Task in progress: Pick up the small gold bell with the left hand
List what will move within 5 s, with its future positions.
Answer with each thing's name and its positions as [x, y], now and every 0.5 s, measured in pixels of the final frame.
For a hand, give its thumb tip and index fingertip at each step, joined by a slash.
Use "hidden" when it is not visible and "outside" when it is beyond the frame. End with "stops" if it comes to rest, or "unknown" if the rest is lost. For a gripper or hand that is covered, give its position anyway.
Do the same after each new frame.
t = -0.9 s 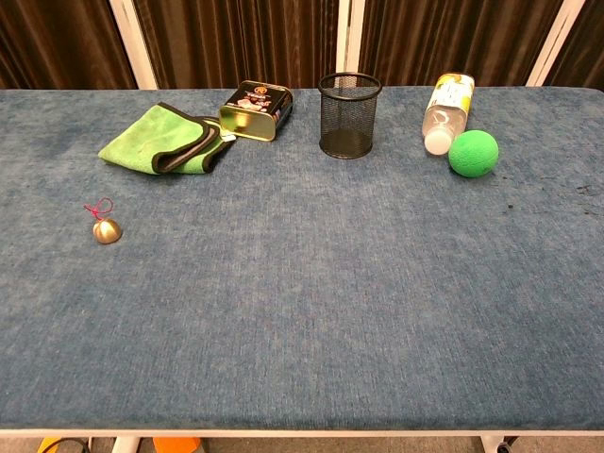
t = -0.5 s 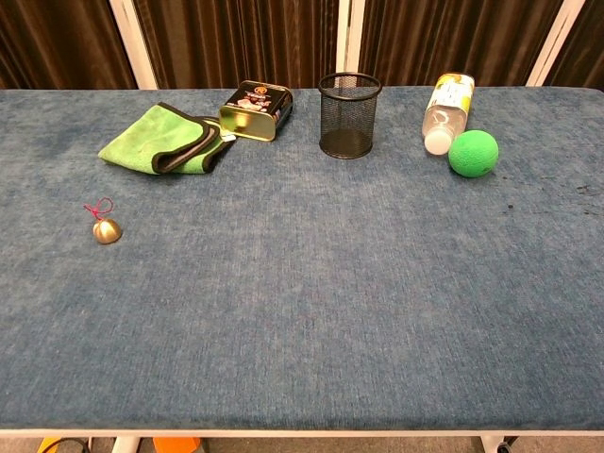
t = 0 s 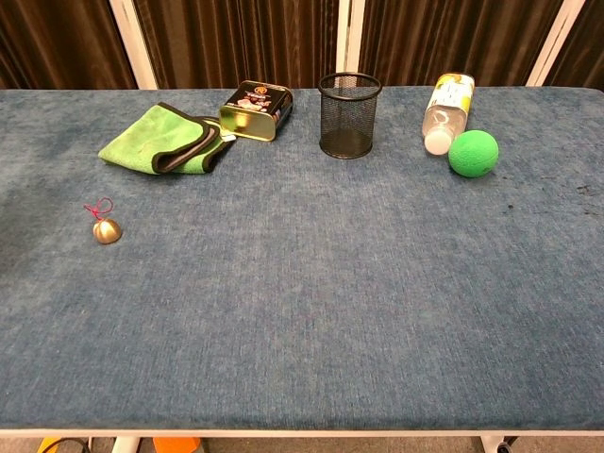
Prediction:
small gold bell: [107, 230] [107, 230] [107, 230] [107, 230] [107, 230] [108, 228] [108, 226] [108, 227] [109, 227] [110, 219] [110, 185]
left robot hand: outside [65, 227]/[111, 152] [82, 234]/[108, 191] [93, 229]/[109, 203] [101, 226]/[113, 205] [107, 224]/[112, 211] [101, 222]/[104, 212] [99, 217]/[102, 212] [102, 219]/[103, 214] [102, 210]/[102, 205] [99, 175]/[99, 170]

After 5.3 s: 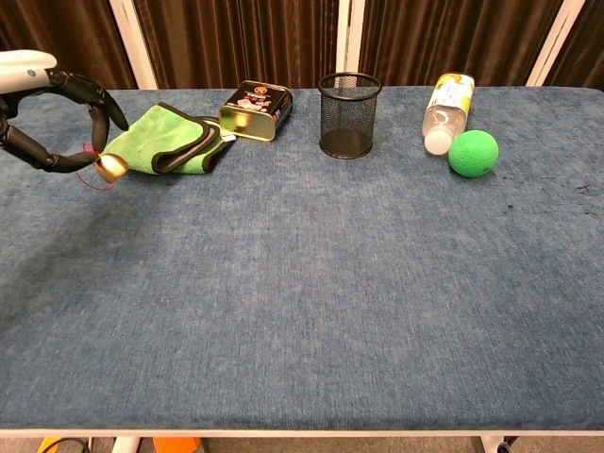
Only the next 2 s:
small gold bell: [110, 167] [90, 183] [114, 213] [118, 227] [118, 227]
left robot hand: [97, 157]/[98, 151] [82, 175]/[81, 169] [108, 206]/[107, 199] [112, 221]/[112, 214] [96, 209]/[112, 162]

